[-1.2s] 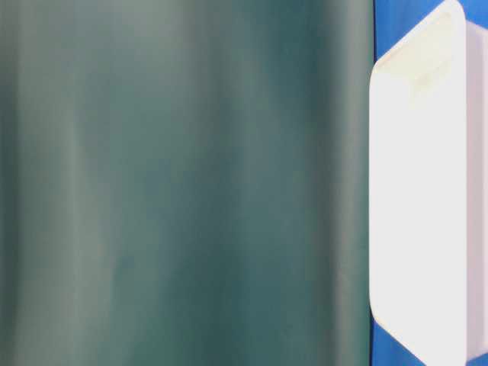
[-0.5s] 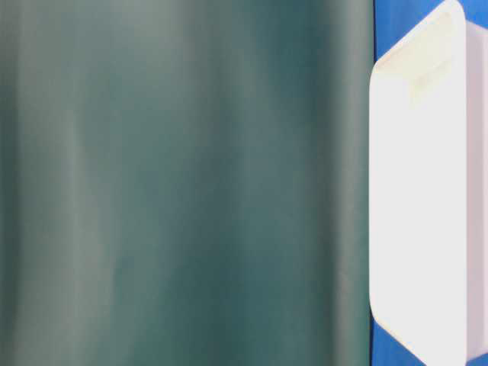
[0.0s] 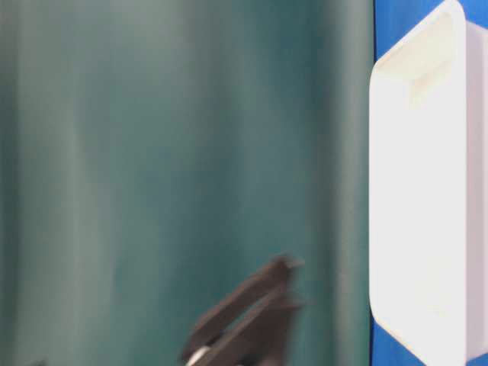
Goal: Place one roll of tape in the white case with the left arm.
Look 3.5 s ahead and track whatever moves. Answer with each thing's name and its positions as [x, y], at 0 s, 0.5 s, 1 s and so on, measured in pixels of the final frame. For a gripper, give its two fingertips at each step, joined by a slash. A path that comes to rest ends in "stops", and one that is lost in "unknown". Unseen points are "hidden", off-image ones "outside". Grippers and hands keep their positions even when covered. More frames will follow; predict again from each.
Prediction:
red tape roll: hidden hidden hidden hidden hidden [404, 202] [438, 204] [438, 204]
black and white gripper: [305, 303]/[299, 263] [486, 223]/[476, 202] outside outside outside [416, 196]/[407, 192] [401, 208]/[395, 203] [304, 252]/[296, 244]

